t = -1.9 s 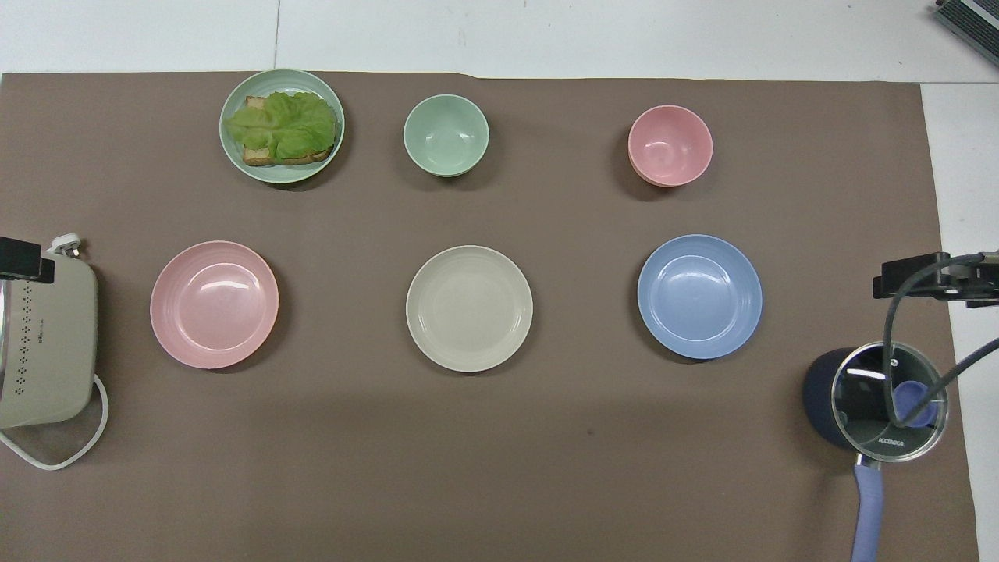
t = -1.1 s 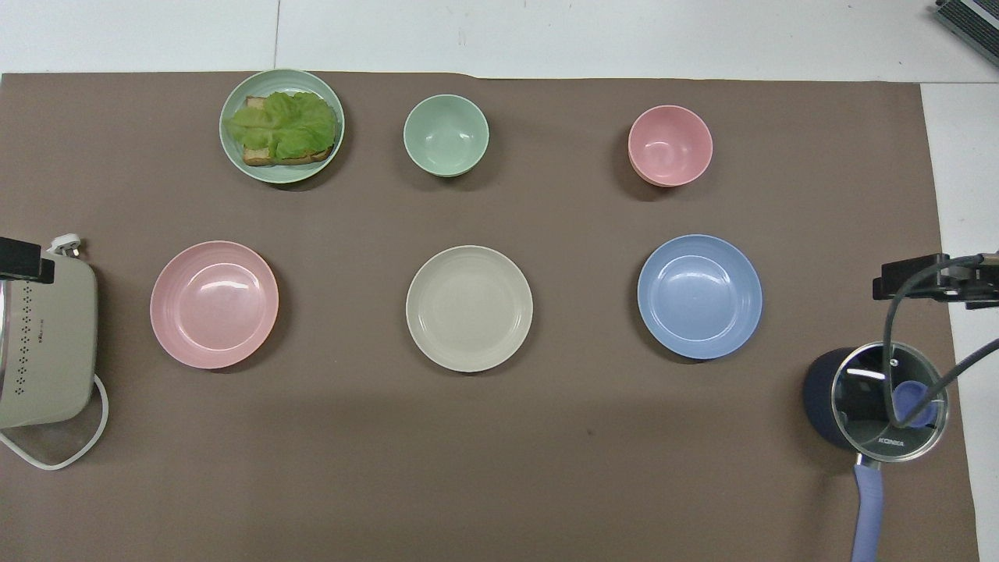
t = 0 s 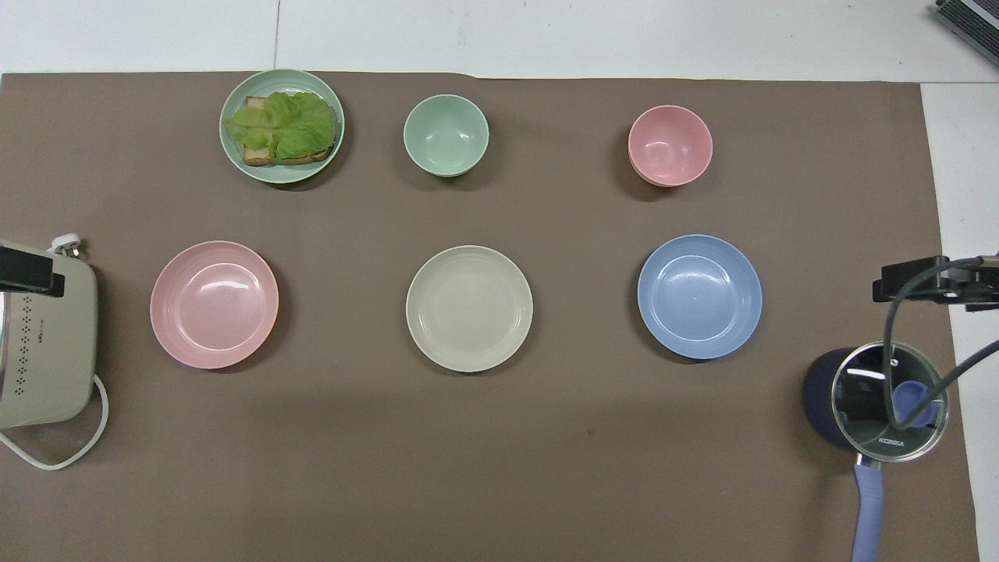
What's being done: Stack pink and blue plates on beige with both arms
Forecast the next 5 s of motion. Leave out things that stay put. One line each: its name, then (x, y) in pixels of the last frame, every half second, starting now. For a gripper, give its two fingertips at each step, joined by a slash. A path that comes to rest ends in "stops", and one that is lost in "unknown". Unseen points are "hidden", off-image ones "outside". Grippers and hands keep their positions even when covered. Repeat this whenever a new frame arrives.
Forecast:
pink plate: (214, 304) (214, 304) (214, 304) (214, 304) (214, 304) (214, 304) (218, 304) (219, 304) (223, 304) (248, 300) (311, 299)
robot's left gripper: (50, 285)/outside (80, 285)/outside (121, 291)/(49, 300) (163, 296)/(98, 304) (175, 303)/(115, 312) (179, 311)/(127, 319) (167, 316)/(149, 319) (168, 316)/(154, 318) (161, 316)/(152, 317) (163, 309)/(160, 310) (250, 307)/(247, 307)

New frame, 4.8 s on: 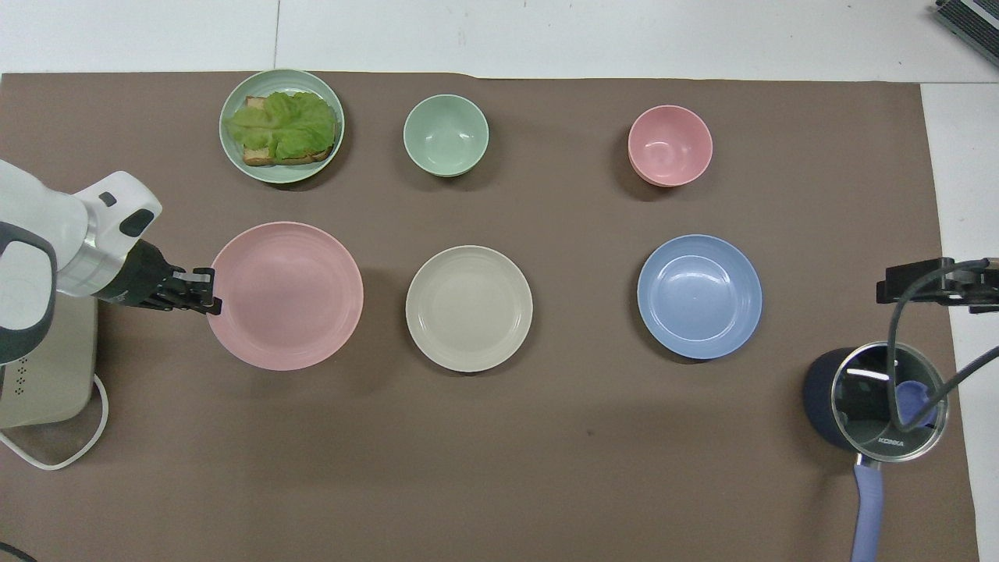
pink plate: (284, 295) (358, 306) (459, 308) (474, 303) stops
robot's left gripper: (209, 304)/(206, 304) (328, 314)/(325, 315) (409, 316)/(406, 316) (416, 314)/(413, 314) (431, 307)/(389, 317) (365, 269)/(306, 278) (202, 231)/(134, 233) (131, 237)/(51, 237) (107, 240)/(22, 241) stops
robot's right gripper: (972, 302)/(885, 293) (974, 297)/(887, 287) (960, 299)/(877, 289) (961, 299)/(878, 288) (960, 299)/(877, 289) (900, 291)/(827, 282) (830, 281)/(770, 275) (790, 298)/(737, 291) (776, 300)/(738, 295) (760, 297)/(753, 296) (780, 287)/(776, 287)

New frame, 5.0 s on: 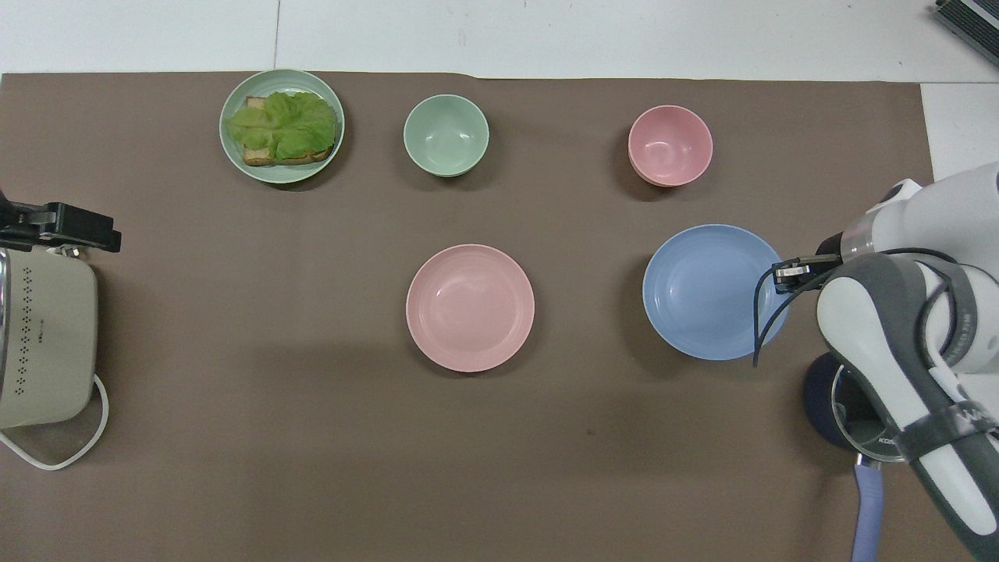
blue plate: (715, 292) (647, 289) (567, 292) (501, 304) (485, 311) (479, 312) (473, 308) stops
robot's right gripper: (781, 286)/(778, 286) (739, 270)/(736, 270) (624, 277)/(620, 278) (557, 291)/(554, 292) (543, 300)/(540, 300) (542, 303)/(539, 304) (534, 297)/(530, 297) (550, 285)/(518, 290) (670, 235)/(609, 242) (729, 238)/(657, 235) (810, 236)/(726, 225)

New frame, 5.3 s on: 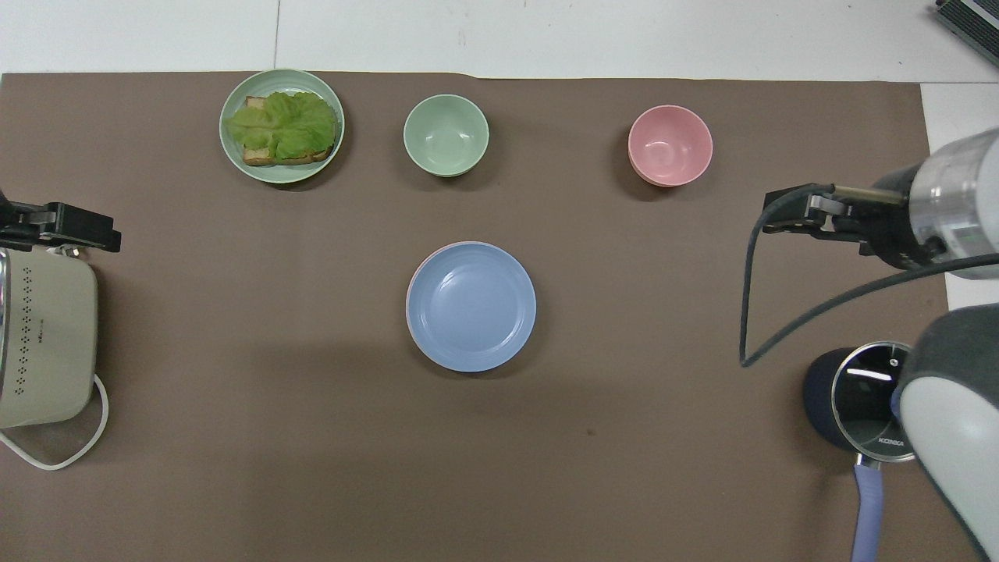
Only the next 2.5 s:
robot's right gripper: (860, 242)/(771, 222) (996, 276)/(908, 237) outside/(925, 276) (974, 294)/(889, 279) (939, 297)/(853, 283) (960, 295)/(875, 283)

